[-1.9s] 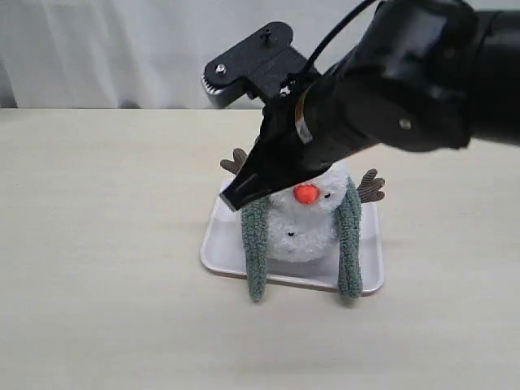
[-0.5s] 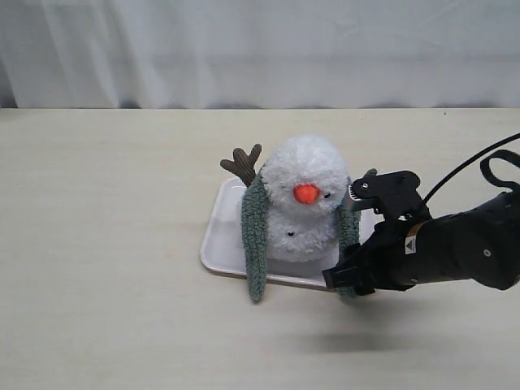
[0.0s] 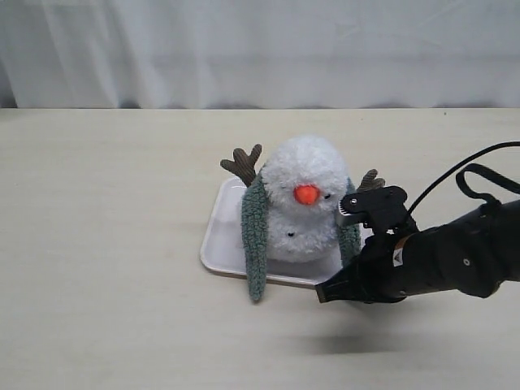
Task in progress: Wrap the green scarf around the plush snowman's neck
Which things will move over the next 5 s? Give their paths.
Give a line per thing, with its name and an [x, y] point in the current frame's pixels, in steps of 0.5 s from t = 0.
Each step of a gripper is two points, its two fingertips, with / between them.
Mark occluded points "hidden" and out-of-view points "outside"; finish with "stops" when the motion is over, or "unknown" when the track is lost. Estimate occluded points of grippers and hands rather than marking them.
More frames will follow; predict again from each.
green scarf: [301, 233] [288, 237] [282, 239] [285, 239] [287, 239] [289, 240] [289, 241] stops
white plush snowman: [301, 200] [298, 205] [291, 208] stops
robot's right gripper: [349, 281]/[353, 280] [287, 291]/[290, 289] [264, 293]/[271, 289] [264, 340]/[299, 320] [192, 296]/[231, 274] [229, 285]/[264, 270] [234, 283]/[257, 274] [248, 275]/[251, 273] [275, 303]/[278, 300] [281, 307]/[283, 304] [282, 325]/[316, 296]

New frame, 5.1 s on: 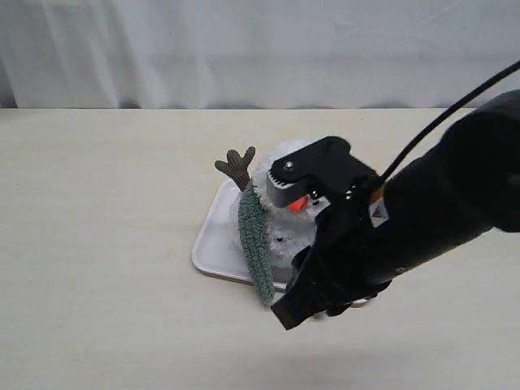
green scarf: [292, 242] [292, 242] [292, 242] [296, 238] [297, 233] stops
robot's right gripper: [287, 305]/[317, 280] [408, 233]/[444, 223] [385, 260]/[422, 263] [362, 260]/[383, 263] [367, 227]/[378, 228] [361, 189]/[390, 190] [461, 22]/[502, 19] outside stops

